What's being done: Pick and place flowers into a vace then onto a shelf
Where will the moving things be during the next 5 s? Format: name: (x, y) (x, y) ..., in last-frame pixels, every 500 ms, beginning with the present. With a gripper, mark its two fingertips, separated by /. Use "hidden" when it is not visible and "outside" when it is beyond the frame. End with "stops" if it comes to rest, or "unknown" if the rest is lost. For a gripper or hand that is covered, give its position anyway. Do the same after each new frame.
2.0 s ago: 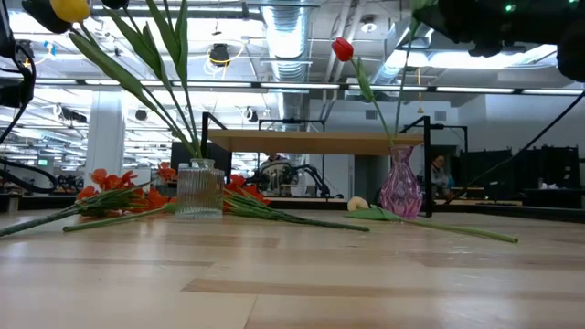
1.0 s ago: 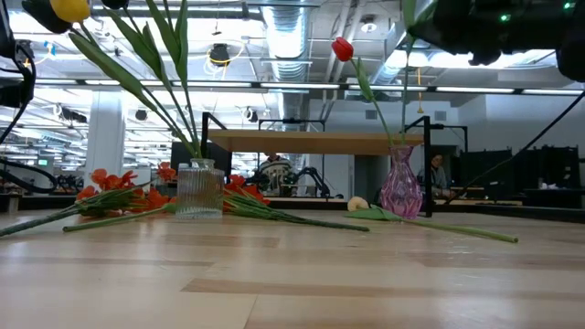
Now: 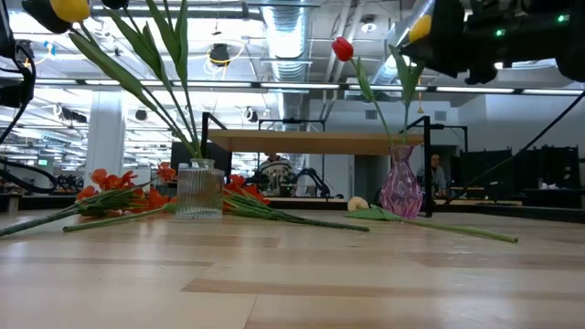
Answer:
yellow tulip: (410, 88) (419, 96) (427, 104) stops
robot's right gripper: (402, 52)/(409, 58) (408, 66)/(418, 74) (432, 103)/(438, 109) (444, 123)/(446, 133) (433, 155)/(436, 165) (413, 184)/(418, 190) (405, 218)/(412, 219) (404, 233)/(410, 232) (394, 209)/(399, 209) (401, 223)/(410, 222) (420, 235)/(421, 235)

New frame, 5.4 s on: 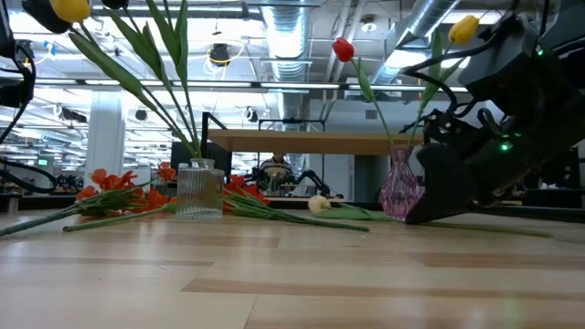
peach tulip: (417, 220) (426, 187) (431, 147) (461, 68) (481, 5) (461, 5) (442, 5) (424, 5) (418, 6) hidden hidden
robot's right gripper: (425, 238)/(425, 238) (455, 198)/(455, 198) (454, 148)/(454, 148) (436, 36)/(436, 36) outside outside outside outside outside outside outside

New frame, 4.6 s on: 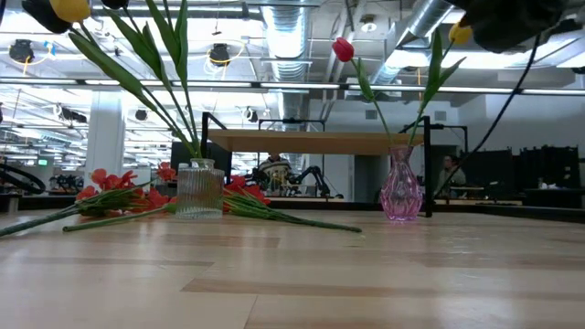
peach tulip: hidden hidden (343, 4) (339, 5) (334, 5) (302, 7) (294, 10) (296, 13) (348, 7) (386, 11) (385, 20)
robot's right gripper: outside outside outside outside outside outside outside outside outside outside (377, 9)/(377, 9)

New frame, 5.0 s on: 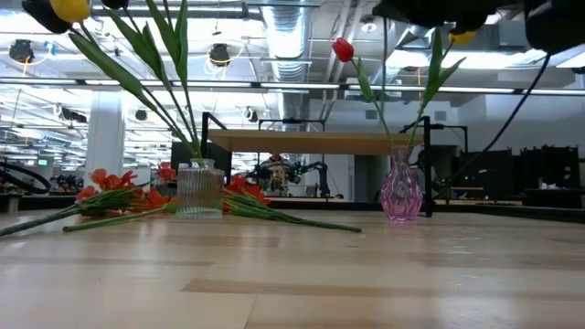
peach tulip: (385, 20) (392, 30) (391, 37) (390, 41) (389, 45) (390, 49) (387, 74) (380, 110) stops
robot's right gripper: (377, 9)/(377, 9) (384, 26)/(384, 26) (384, 36)/(384, 36) (381, 41)/(382, 41) (380, 43)/(380, 43) (380, 45)/(382, 44) (380, 41)/(391, 41) (376, 28)/(394, 28) outside outside outside

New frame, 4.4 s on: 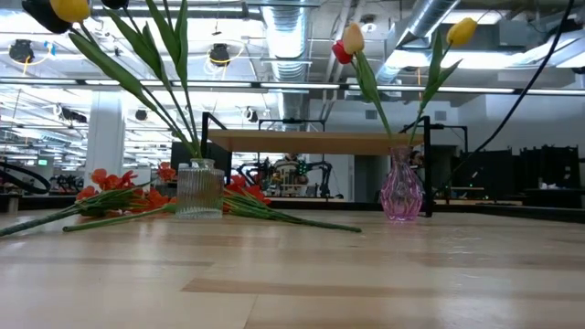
robot's left gripper: outside outside outside outside outside outside outside outside outside outside (39, 167)/(32, 169)

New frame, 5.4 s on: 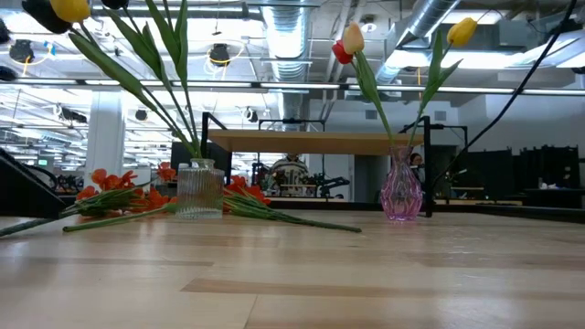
black tulip: (141, 215) (141, 215) (141, 215) (143, 214) (144, 214) (143, 215) (136, 216) (102, 209) (99, 186) (129, 221) (129, 229)
robot's left gripper: (55, 190)/(62, 201) (66, 213)/(83, 222) (60, 225)/(80, 233) (75, 215)/(96, 220) (79, 218)/(104, 224) (73, 224)/(80, 226) (34, 226)/(38, 227) outside outside outside outside

